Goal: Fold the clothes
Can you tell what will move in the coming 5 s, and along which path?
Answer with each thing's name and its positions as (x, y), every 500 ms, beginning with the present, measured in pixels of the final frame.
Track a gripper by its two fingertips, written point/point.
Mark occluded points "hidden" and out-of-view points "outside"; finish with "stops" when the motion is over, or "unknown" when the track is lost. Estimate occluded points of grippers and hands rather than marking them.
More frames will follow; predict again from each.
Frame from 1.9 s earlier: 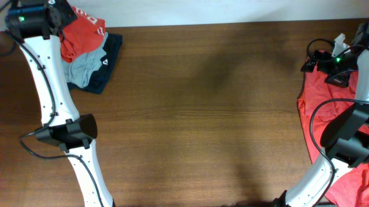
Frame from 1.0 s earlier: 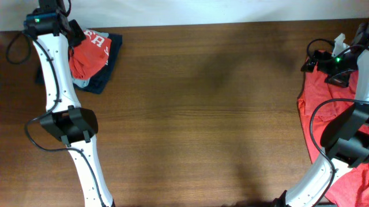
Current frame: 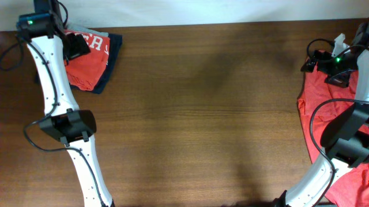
robot's left gripper: (57, 65)/(84, 53) (60, 42)/(60, 42) (61, 65)/(61, 65) (62, 67)/(62, 67) (67, 49)/(67, 49) (82, 69)/(82, 69) (77, 41)/(77, 41) (83, 28)/(83, 28) (94, 40)/(94, 40) (88, 17)/(88, 17) (97, 54)/(97, 54)

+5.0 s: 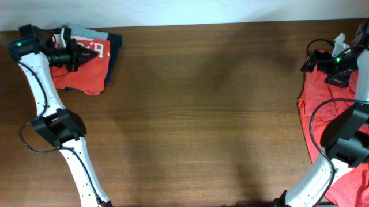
robot's left gripper: (97, 54)/(97, 54) (94, 57)/(94, 57) (90, 25)/(90, 25) (64, 6)/(96, 3) stops
robot's right gripper: (301, 69)/(324, 80) (301, 69)/(324, 80) (301, 69)/(324, 80) (301, 69)/(324, 80) (301, 69)/(324, 80) (301, 69)/(324, 80) (301, 69)/(324, 80) (301, 69)/(324, 80) (301, 69)/(324, 80) (301, 69)/(324, 80) (302, 47)/(332, 54)

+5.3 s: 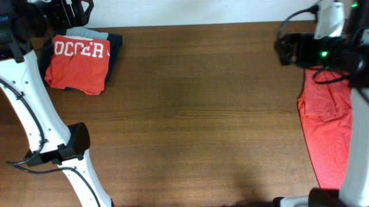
robot's left gripper: (64, 8)/(96, 5) (64, 8)/(96, 5) (64, 9)/(96, 5) (64, 9)/(96, 5) (64, 9)/(96, 5) (64, 9)/(96, 5) (64, 9)/(96, 5) (64, 9)/(96, 5) (60, 8)/(92, 4) (30, 25)/(73, 22) (51, 23)/(95, 31)
robot's right gripper: (271, 47)/(304, 44) (254, 84)/(292, 62) (262, 122)/(301, 102) (249, 125)/(282, 112) (245, 129)/(276, 117) (241, 133)/(270, 123) stops

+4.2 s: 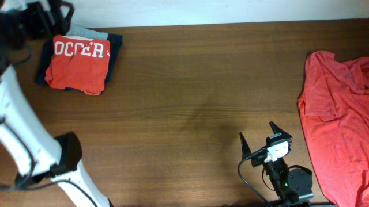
robot's left gripper: (42, 16)/(77, 11) (30, 16)/(76, 17) (68, 52)/(107, 59) (91, 103)/(122, 107) (100, 123)/(129, 125) (98, 131)/(128, 131) (95, 132)/(126, 132) stops

